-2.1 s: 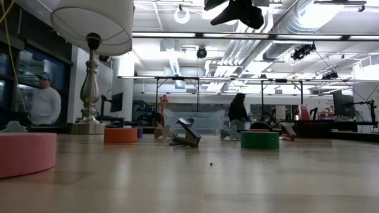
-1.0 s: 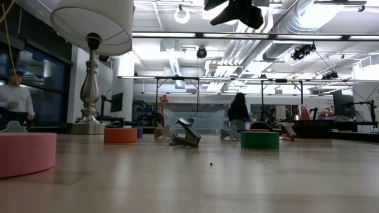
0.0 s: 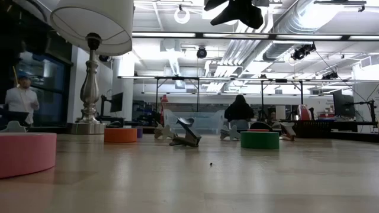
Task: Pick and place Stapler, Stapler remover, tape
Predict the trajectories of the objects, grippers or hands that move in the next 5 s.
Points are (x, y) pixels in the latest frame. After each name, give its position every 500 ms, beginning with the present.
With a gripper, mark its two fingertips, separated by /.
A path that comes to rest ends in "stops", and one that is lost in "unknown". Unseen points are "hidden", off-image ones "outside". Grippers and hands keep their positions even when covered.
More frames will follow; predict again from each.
grey staple remover: (14, 128) (14, 128) hidden hidden hidden (14, 128) (14, 96) hidden hidden hidden hidden
robot's left gripper: outside/(1, 103) (4, 115)/(10, 119) outside/(5, 132) (1, 135)/(8, 141) (10, 136)/(15, 139) (5, 138)/(6, 140) outside outside outside outside outside
robot's right gripper: (206, 12)/(212, 23) (208, 13)/(213, 25) (208, 14)/(213, 25) (208, 15)/(214, 26) (208, 15)/(214, 26) (208, 15)/(214, 26) (208, 15)/(214, 26) (211, 18)/(216, 28) stops

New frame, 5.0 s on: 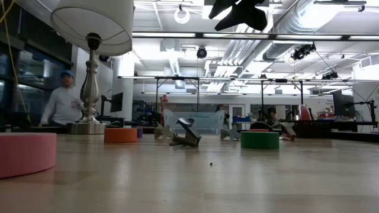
robot's right gripper: (210, 19)/(216, 29) (211, 19)/(216, 29) (211, 19)/(217, 29) (212, 39)/(218, 49) (210, 67)/(216, 78) (208, 88)/(214, 94) (189, 114)/(199, 115) (190, 128)/(205, 129) (184, 137)/(198, 137) (187, 139)/(194, 139) (189, 140)/(191, 140)

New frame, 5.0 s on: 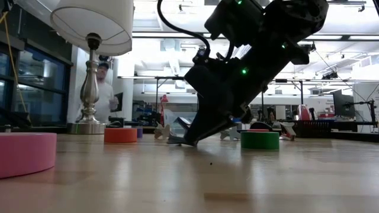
black staple remover: (184, 133) (173, 111) hidden hidden hidden hidden hidden hidden hidden hidden hidden
robot's left gripper: outside outside (40, 30)/(34, 4) outside outside outside outside outside outside outside outside
robot's right gripper: (189, 140)/(191, 140) (178, 117)/(180, 118) (170, 30)/(171, 33) outside outside outside outside outside outside outside outside/(180, 5)

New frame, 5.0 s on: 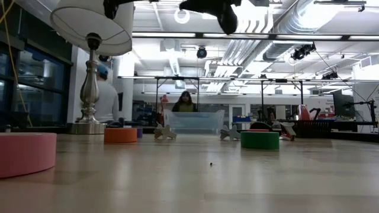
robot's left gripper: outside (107, 7)/outside outside outside outside outside outside outside outside outside (50, 24)/(48, 3)
robot's right gripper: outside/(180, 5) (198, 13)/(200, 21) (202, 22)/(205, 30) (203, 24)/(205, 31) (203, 25)/(206, 32) (203, 26)/(206, 33) (204, 27)/(206, 33) (204, 27)/(206, 33) (206, 31)/(209, 37) (236, 69)/(242, 73) (273, 96)/(283, 97)

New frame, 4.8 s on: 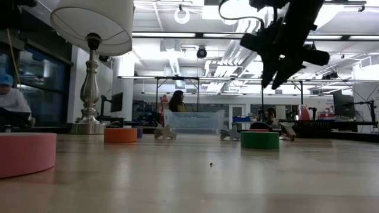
red staple remover: (287, 131) (287, 131) (287, 131) (287, 131) (287, 131) (274, 120) (246, 77) (220, 9) hidden hidden hidden
robot's left gripper: (37, 27)/(34, 4) (70, 20)/(71, 2) (86, 23)/(90, 10) (94, 15)/(96, 1) (94, 17)/(96, 2) (94, 17)/(96, 2) (96, 13)/outside outside outside outside outside
robot's right gripper: (265, 87)/(272, 88) (285, 122)/(306, 123) (278, 131)/(299, 133) (282, 136)/(296, 137) (287, 138)/(290, 138) (274, 132)/(277, 132) (232, 81)/(234, 83) (215, 12)/(216, 15) outside outside outside

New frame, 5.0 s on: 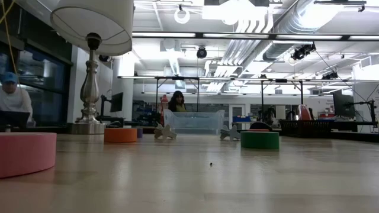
robot's left gripper: outside outside outside outside outside outside outside outside (68, 1)/outside outside outside
robot's right gripper: outside outside outside outside outside outside outside outside/(165, 12) (161, 5)/(170, 25) (164, 11)/(173, 30) (164, 12)/(173, 31)

